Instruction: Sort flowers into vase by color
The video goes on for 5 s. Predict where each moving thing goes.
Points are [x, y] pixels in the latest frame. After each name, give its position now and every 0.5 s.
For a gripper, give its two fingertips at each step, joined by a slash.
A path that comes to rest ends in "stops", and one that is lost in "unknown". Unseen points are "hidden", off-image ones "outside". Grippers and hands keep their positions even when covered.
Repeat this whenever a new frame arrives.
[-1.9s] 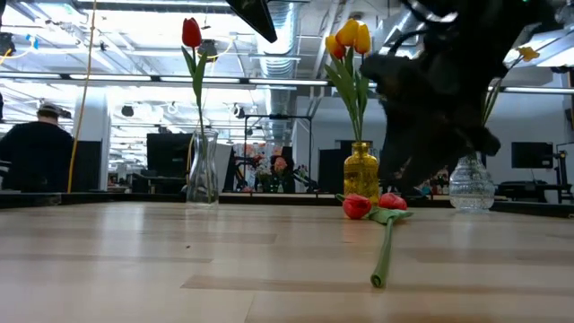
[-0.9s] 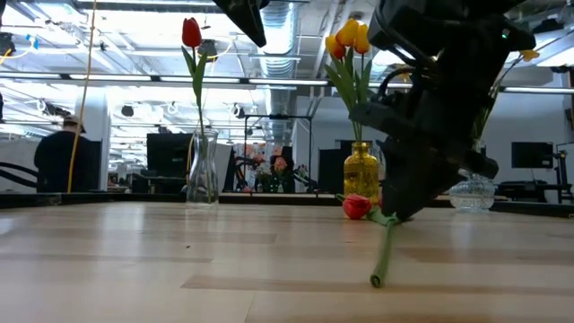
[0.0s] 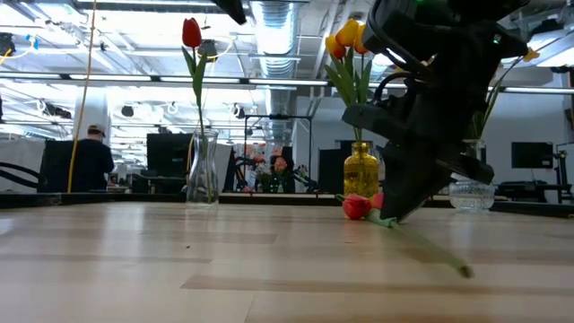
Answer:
red tulip with green stem: [401, 227] [426, 212] [422, 127] [352, 79] [295, 43] [286, 31] [288, 31] [289, 31] [285, 31] [281, 26] [276, 19]
robot's left gripper: [243, 24]/[235, 15] outside [177, 20]/[173, 3] [213, 24]/outside outside [256, 1]/outside [283, 12]/outside [285, 14]/outside [286, 5]/outside [287, 1]/[287, 0] outside
robot's right gripper: [389, 228]/[392, 228] [390, 199]/[391, 199] [372, 129]/[373, 130] [308, 35]/[308, 35] outside outside outside outside outside outside outside

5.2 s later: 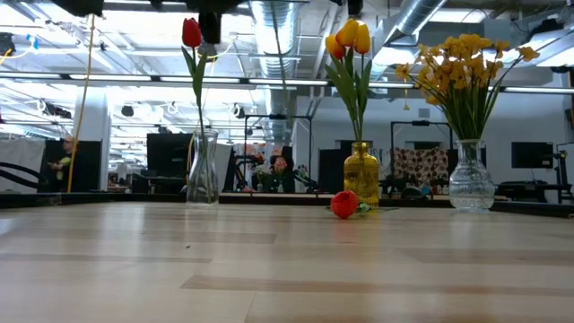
red tulip with green stem: [274, 16] [228, 12] [210, 13] [210, 19] [212, 28] [214, 38] [213, 62] [213, 85] [216, 94] [219, 104] [223, 118]
robot's left gripper: outside outside outside outside outside [218, 42]/[218, 42] [214, 56]/[214, 56] [219, 78]/[219, 78] [222, 84]/[222, 84] stops
robot's right gripper: outside outside/[289, 4] [283, 4]/[291, 22] [283, 4]/[291, 21] [283, 4]/[291, 21] [284, 8]/[292, 25] [286, 14]/[293, 29] stops

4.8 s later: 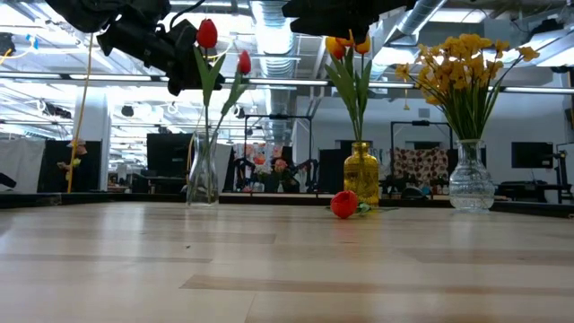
robot's left gripper: [220, 87]/[223, 82] [213, 83]/[217, 78] [187, 29]/[192, 24] [160, 26]/[161, 18] [151, 37]/[148, 26] [148, 31]/[141, 16] [157, 46]/[149, 31] stops
robot's right gripper: [286, 13]/[293, 29] [286, 13]/[293, 29] [293, 48]/[301, 59] [337, 126]/[338, 126] [373, 159]/[367, 154] [375, 168]/[367, 162] [368, 165]/[361, 157] [367, 179]/[359, 170] [370, 211]/[361, 198] [372, 216]/[366, 209] [370, 214]/[367, 212]

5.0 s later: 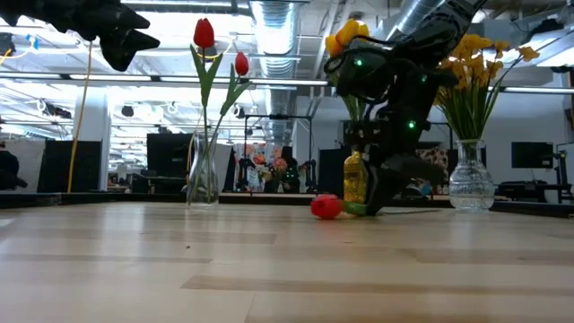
red tulip with green stem: [363, 209] [312, 153] [259, 81] [234, 32] [230, 25] [228, 20] [227, 20] [226, 20] [224, 20] [201, 18] [159, 18]
robot's left gripper: [158, 44]/[150, 28] [160, 38]/[152, 22] [164, 26]/[155, 10] [165, 12]/outside [200, 1]/outside outside outside outside outside outside outside
robot's right gripper: [370, 214]/[367, 212] [321, 165]/[320, 164] [258, 72]/[260, 74] outside outside outside outside outside outside outside outside

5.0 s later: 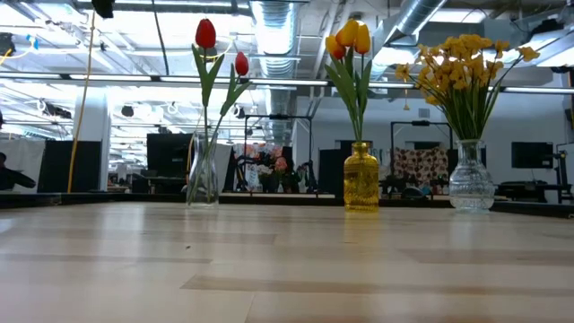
red tulip with green stem: [156, 18] [175, 16] [196, 30] [203, 50] [208, 71] [213, 89] [217, 102] [222, 115] stops
robot's left gripper: outside [179, 0]/[179, 0] [198, 27]/[198, 27] [217, 59]/[217, 59] [219, 76]/[219, 76] [217, 82]/[217, 82] [209, 95]/[213, 91] [175, 69]/[176, 64] [149, 50]/[149, 50] [153, 66]/[153, 66] [153, 69]/[153, 69]
robot's right gripper: outside outside/[372, 3] [412, 21]/[405, 40] [434, 41]/[424, 61] [435, 38]/[426, 58] [435, 38]/[426, 58] [435, 38]/[426, 58] [437, 33]/[428, 53] [429, 53]/[426, 59] [427, 102]/[427, 103] [430, 95]/[429, 96]

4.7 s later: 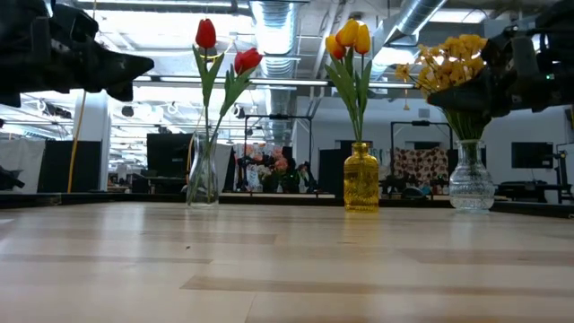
robot's left gripper: [152, 63]/[152, 63] [151, 72]/[151, 72] [152, 82]/[152, 82] [152, 79]/[152, 79] [159, 91]/[159, 91] [159, 107]/[159, 107] [159, 95]/[159, 95] [155, 87]/[155, 87] [154, 85]/[154, 85] [150, 81]/[150, 81] [150, 81]/[150, 81]
robot's right gripper: [427, 103]/[427, 103] [435, 93]/[435, 94] [443, 92]/[443, 93] stops

